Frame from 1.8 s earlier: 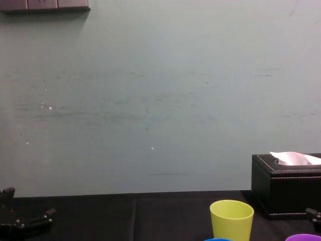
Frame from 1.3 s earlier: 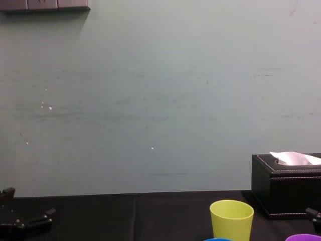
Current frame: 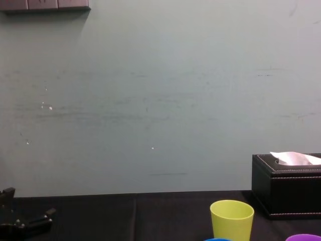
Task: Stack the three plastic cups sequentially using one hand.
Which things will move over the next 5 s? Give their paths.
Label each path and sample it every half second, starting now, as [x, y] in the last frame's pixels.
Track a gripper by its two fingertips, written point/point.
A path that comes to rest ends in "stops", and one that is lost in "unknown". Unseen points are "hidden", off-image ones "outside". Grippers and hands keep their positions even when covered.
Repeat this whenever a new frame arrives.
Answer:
purple plastic cup: [305, 240] [305, 240] [305, 240] [305, 240] [305, 240] [305, 240] [305, 240] [304, 240] [303, 240] [303, 233] [301, 221]

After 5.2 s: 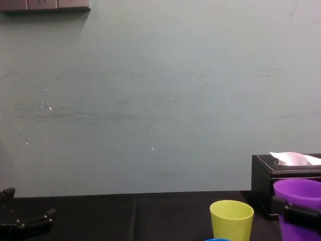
purple plastic cup: [300, 216] [261, 177] [238, 173] [236, 183] [234, 193] [232, 202] [232, 211] [232, 219] [231, 222] stops
right gripper: [274, 204]/[308, 191] [235, 163]/[270, 153] [214, 160]/[247, 151] [212, 171]/[244, 161] [210, 181]/[242, 171] [208, 190]/[239, 180] [206, 195]/[238, 183] [205, 200]/[237, 187] [203, 197]/[236, 183] [213, 186]/[247, 173] [256, 223]/[289, 200]

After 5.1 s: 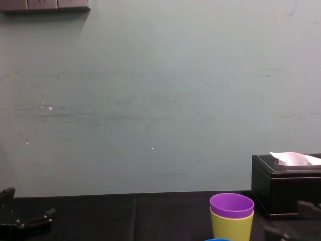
blue plastic cup: [218, 240] [218, 240] [218, 240] [218, 240] [218, 240] [218, 240] [218, 240] [217, 240] [220, 240] [223, 240] [226, 215]
right gripper: [266, 233]/[299, 208] outside outside outside outside outside outside [197, 240]/[233, 240] [197, 240]/[233, 237] [198, 240]/[234, 232] [200, 212]/[236, 202]

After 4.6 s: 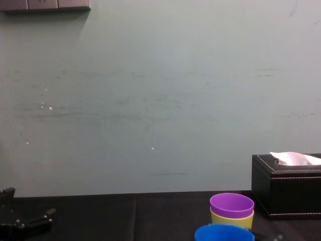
blue plastic cup: [224, 240] [226, 209] [228, 177] [229, 168] [230, 179] [231, 190] [231, 199] [230, 205] [231, 214] stops
right gripper: [198, 240]/[234, 231] [201, 204]/[236, 194] [203, 167]/[238, 157] [205, 157]/[238, 147] [206, 168]/[239, 157] [208, 181]/[240, 169] [207, 190]/[240, 177] [207, 193]/[238, 180] [205, 194]/[234, 179] [218, 176]/[249, 163] [255, 170]/[295, 159]

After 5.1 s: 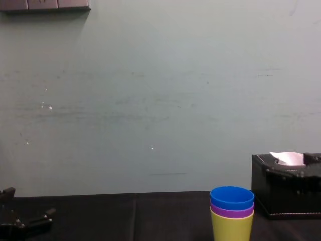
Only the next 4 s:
right gripper: [264, 170]/[305, 159] [264, 183]/[306, 171] [263, 196]/[306, 183] [263, 207]/[306, 192] stops

